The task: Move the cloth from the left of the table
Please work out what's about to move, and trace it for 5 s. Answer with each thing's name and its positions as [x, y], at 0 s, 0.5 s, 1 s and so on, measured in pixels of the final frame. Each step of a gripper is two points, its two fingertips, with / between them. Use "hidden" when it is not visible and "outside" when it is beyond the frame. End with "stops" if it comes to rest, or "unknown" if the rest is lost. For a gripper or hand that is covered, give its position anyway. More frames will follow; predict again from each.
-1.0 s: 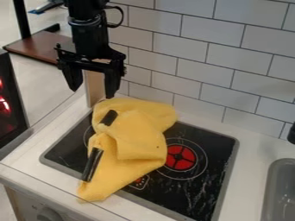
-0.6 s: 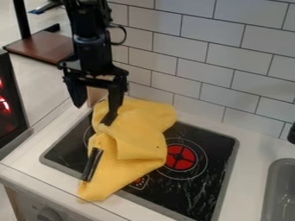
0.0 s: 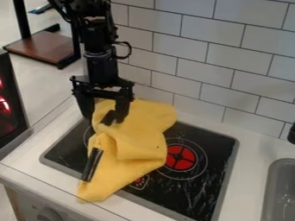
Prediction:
yellow cloth: [125, 143] [125, 143] [123, 143] [121, 143] [119, 143] [122, 143] [129, 143] [137, 141] [142, 141] stops
black robot gripper: [89, 120]/[119, 123] [92, 124]/[119, 126] [96, 129]/[111, 129] [97, 127]/[107, 128] [99, 113]/[107, 114] [140, 111]/[147, 112] [184, 126]/[192, 127] [198, 128]/[212, 132] [201, 123]/[222, 134] [199, 123]/[222, 135] [197, 122]/[222, 136]

